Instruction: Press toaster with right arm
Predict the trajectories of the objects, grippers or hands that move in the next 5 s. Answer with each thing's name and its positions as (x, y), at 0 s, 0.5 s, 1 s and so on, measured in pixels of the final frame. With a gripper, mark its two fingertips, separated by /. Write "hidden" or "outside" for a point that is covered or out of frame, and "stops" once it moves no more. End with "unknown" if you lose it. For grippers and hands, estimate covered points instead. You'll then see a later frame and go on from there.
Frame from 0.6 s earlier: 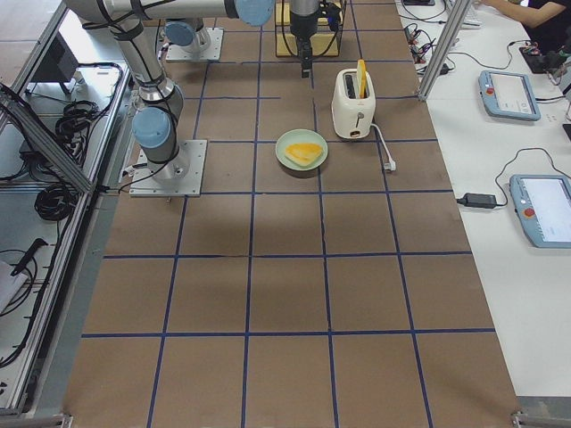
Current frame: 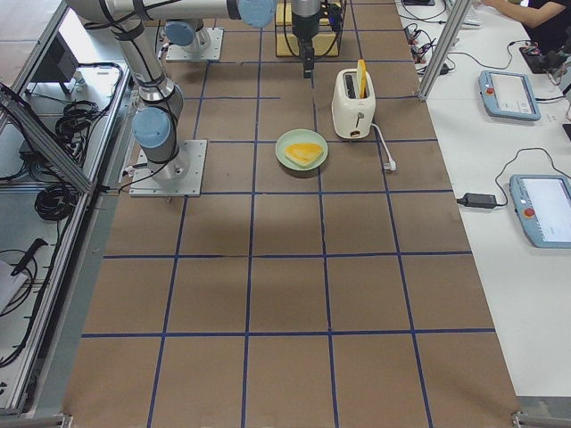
black robot gripper: (306, 78)/(309, 78) (318, 81)/(321, 81) (331, 85)/(334, 85) (342, 98)/(345, 98) (352, 113)/(355, 113) (356, 114)/(358, 114) (359, 116)/(362, 116) (360, 118)/(363, 118) (360, 120)/(363, 120) (360, 122)/(362, 122) (360, 126)/(362, 126)

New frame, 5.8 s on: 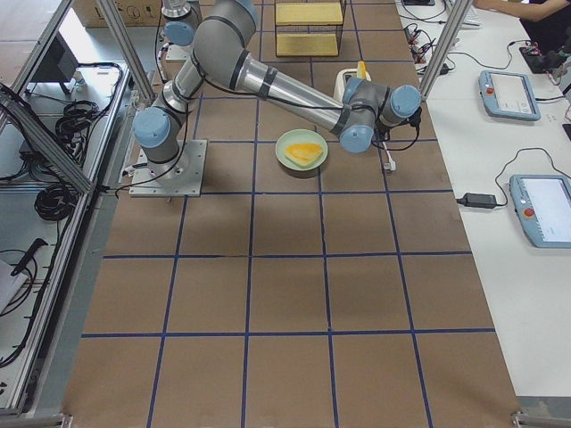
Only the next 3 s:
black robot gripper: (371, 123)/(374, 123) (369, 115)/(372, 115) (367, 107)/(371, 106) (344, 88)/(347, 87) (317, 69)/(320, 69) (310, 75)/(313, 75) (306, 78)/(309, 78)

